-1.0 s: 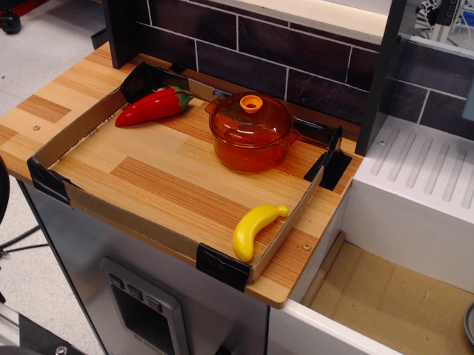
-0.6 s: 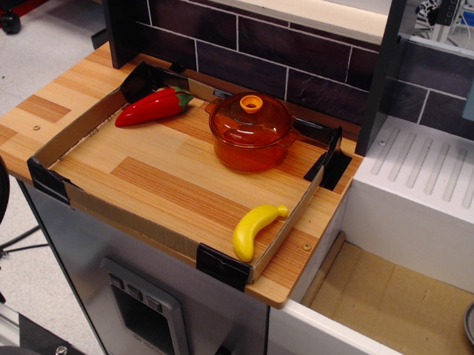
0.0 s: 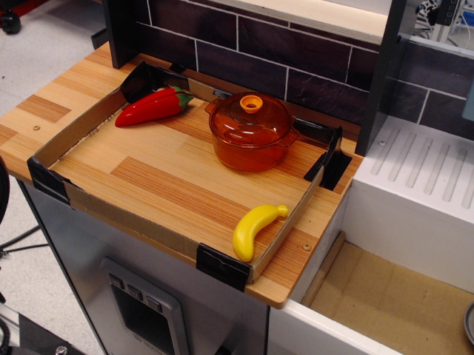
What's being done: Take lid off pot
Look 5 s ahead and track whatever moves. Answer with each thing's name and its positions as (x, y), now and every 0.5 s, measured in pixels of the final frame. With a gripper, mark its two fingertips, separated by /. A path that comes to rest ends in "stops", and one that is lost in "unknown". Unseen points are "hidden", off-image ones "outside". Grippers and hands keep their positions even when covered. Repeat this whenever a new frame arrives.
orange transparent pot lid: (250, 119) (250, 119) (250, 119) (250, 119) (250, 119) (251, 119) (252, 119) (238, 81) (166, 84) (120, 127) (124, 154)
black robot gripper: outside (234, 58)/(299, 54) (242, 85)/(303, 82) (235, 102)/(292, 102) (227, 109)/(282, 110) (231, 114)/(275, 115) (241, 115)/(269, 115) (221, 75)/(253, 73) (143, 75)/(178, 73) (97, 123)/(129, 124) (104, 151)/(135, 153)

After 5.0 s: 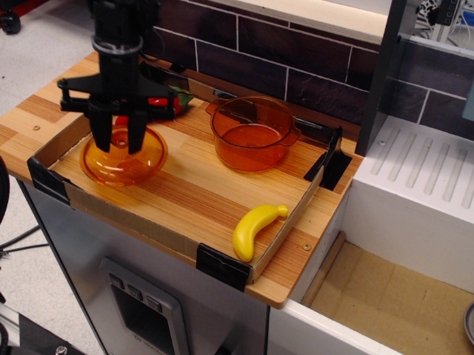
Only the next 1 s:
orange transparent pot lid: (124, 154) (130, 171) (130, 171)
black robot gripper: (104, 151)/(135, 153) (104, 149)/(147, 152) (98, 104)/(162, 102)

